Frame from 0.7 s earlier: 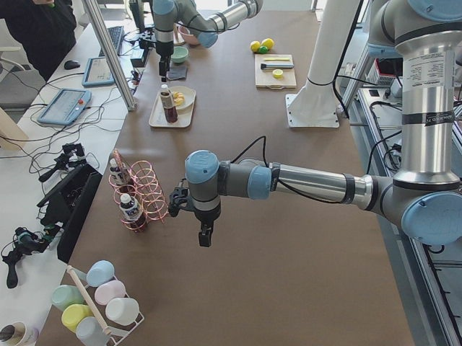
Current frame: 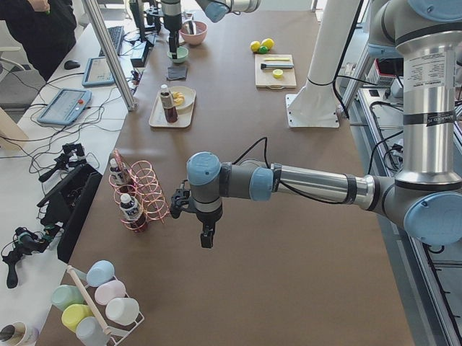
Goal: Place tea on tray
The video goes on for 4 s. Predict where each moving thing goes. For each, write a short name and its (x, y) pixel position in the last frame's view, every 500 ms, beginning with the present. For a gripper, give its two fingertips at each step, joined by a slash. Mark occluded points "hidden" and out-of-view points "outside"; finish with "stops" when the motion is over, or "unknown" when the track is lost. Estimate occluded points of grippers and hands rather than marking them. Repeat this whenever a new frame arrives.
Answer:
robot's left gripper: (211, 247)/(216, 222) (213, 253)/(219, 228) (214, 256)/(219, 230) (212, 256)/(217, 230) (208, 257)/(214, 231) stops
robot's right gripper: (178, 50)/(179, 39) (196, 25)/(194, 15) (209, 7)/outside (218, 3)/outside stops

